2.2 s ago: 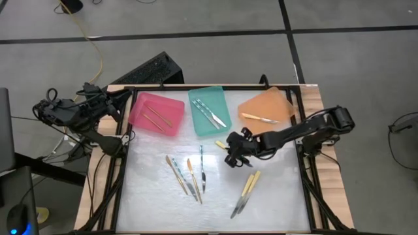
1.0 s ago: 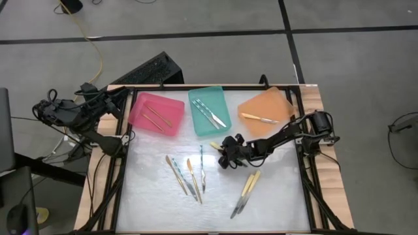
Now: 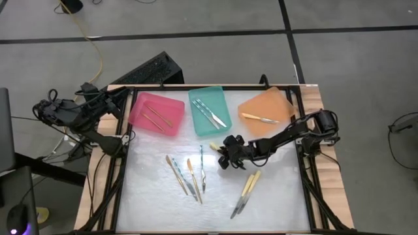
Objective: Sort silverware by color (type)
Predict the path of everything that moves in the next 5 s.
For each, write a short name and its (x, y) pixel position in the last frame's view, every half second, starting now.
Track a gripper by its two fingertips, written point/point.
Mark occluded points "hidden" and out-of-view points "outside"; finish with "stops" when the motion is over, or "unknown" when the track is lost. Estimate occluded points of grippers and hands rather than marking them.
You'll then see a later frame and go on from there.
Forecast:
yellow-handled knife: (228, 157) (223, 155) (224, 136) (244, 115) (253, 111) (262, 107) (268, 105) (267, 111) (267, 111) (265, 114) (265, 116)
robot's right gripper: (218, 151)/(219, 150) (213, 149)/(214, 148) (216, 129)/(217, 128) (240, 104)/(242, 104) (255, 99)/(256, 99) (266, 95)/(268, 95) (273, 94)/(275, 95) (277, 104)/(278, 105) (276, 104)/(278, 106) (274, 106)/(276, 109) (261, 94)/(264, 96)

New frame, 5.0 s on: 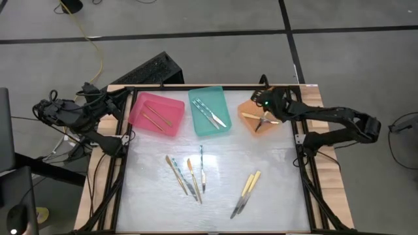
robot's left gripper: (128, 89)/(130, 91) (130, 92)/(132, 94) (143, 107)/(145, 110) (159, 134)/(160, 138) (163, 142)/(164, 146) (168, 140)/(169, 143) (170, 146)/(170, 150) (167, 162)/(166, 166) (174, 175)/(172, 179) (179, 183)/(177, 186) (177, 175)/(175, 179)
robot's right gripper: (261, 94)/(264, 96) (233, 111)/(236, 110) (221, 130)/(223, 129) (219, 135)/(220, 133) (217, 135)/(219, 133) (217, 135)/(219, 133) (217, 140)/(218, 137) (215, 143)/(216, 140) (217, 150)/(218, 147) stops

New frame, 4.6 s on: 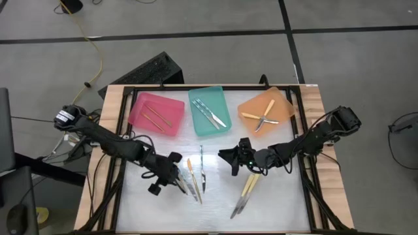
gold knife: (176, 174) (176, 174) (178, 175) (179, 175) (179, 171) (182, 162) (179, 144) (178, 133) (183, 128) (189, 124) (196, 124)
robot's left gripper: (179, 181)/(177, 185) (178, 175)/(176, 178) (179, 176)/(177, 179) (178, 178)/(178, 178) (179, 177)/(179, 177) (184, 165)/(184, 165) (181, 143)/(181, 143) (178, 133)/(178, 134) (181, 125)/(181, 125) (189, 121)/(189, 122) (199, 123)/(199, 124)
robot's right gripper: (218, 154)/(219, 151) (218, 152)/(220, 149) (218, 150)/(220, 148) (219, 151)/(220, 148) (218, 149)/(220, 147) (218, 146)/(219, 144) (209, 136)/(211, 132) (201, 127)/(205, 117) (200, 123)/(204, 113) stops

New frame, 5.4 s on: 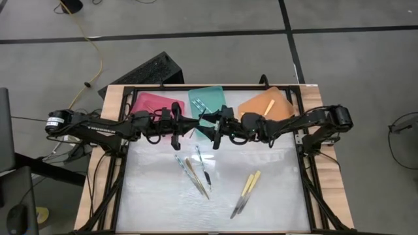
gold knife: (198, 123) (198, 123) (198, 123) (198, 121) (199, 120) (200, 111) (202, 94) (181, 96) (165, 105) stops
robot's left gripper: (199, 122)/(199, 122) (199, 122)/(199, 123) (199, 121)/(199, 121) (199, 120)/(199, 120) (200, 120)/(200, 122) (187, 116)/(190, 119) (175, 112)/(177, 115) (153, 98)/(154, 100) (147, 97)/(148, 100) stops
robot's right gripper: (195, 125)/(199, 116) (191, 128)/(194, 118) (194, 122)/(197, 111) (195, 117)/(196, 117) (196, 116)/(196, 116) (197, 109)/(197, 109) (199, 93)/(199, 92) (178, 93)/(179, 92) (160, 99)/(160, 99) stops

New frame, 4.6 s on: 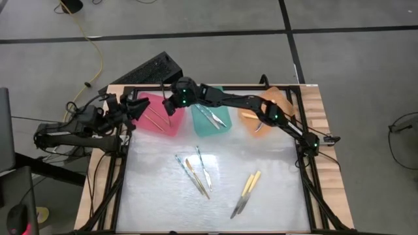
gold knife: (167, 106) (168, 105) (169, 107) (169, 110) (162, 116) stops
robot's left gripper: (149, 99)/(149, 101) (148, 98)/(149, 101) (148, 97)/(149, 99) (148, 98)/(149, 100) (148, 98)/(150, 100) (148, 97)/(149, 99) (146, 95)/(147, 97) (147, 96)/(148, 98) (171, 116)/(172, 120) (185, 146)/(184, 150) (185, 155)/(183, 159)
robot's right gripper: (163, 102)/(163, 102) (163, 100)/(163, 99) (164, 103)/(165, 102) (164, 108)/(164, 108) (164, 108)/(165, 106) (164, 108)/(165, 105) (163, 92)/(164, 90) (206, 91)/(206, 87) (238, 106)/(238, 102) (242, 116)/(242, 113) (238, 127)/(238, 123)

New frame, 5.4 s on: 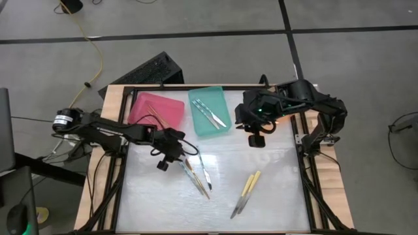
blue patterned knife: (189, 175) (191, 174) (195, 170) (195, 163) (193, 148) (184, 120) (180, 110) (182, 105) (187, 105) (191, 105) (196, 105)
gold knife: (197, 178) (198, 177) (206, 167) stops
blue patterned knife: (204, 169) (204, 169) (208, 164) (208, 162) stops
robot's left gripper: (185, 156)/(183, 160) (184, 163)/(181, 166) (182, 165)/(182, 166) (180, 163)/(180, 164) (181, 150)/(181, 151) (174, 125)/(175, 125) (173, 118)/(173, 119) (172, 112)/(172, 113) (184, 117)/(185, 118) (191, 118)/(191, 119) (191, 117)/(191, 119)
robot's right gripper: (237, 129)/(237, 125) (238, 131)/(237, 127) (238, 131)/(237, 127) (238, 131)/(237, 127) (241, 131)/(241, 127) (257, 117)/(256, 113) (246, 117)/(245, 113) (215, 113)/(215, 110) (196, 115)/(197, 103) (189, 116)/(189, 104) (189, 111)/(189, 111)

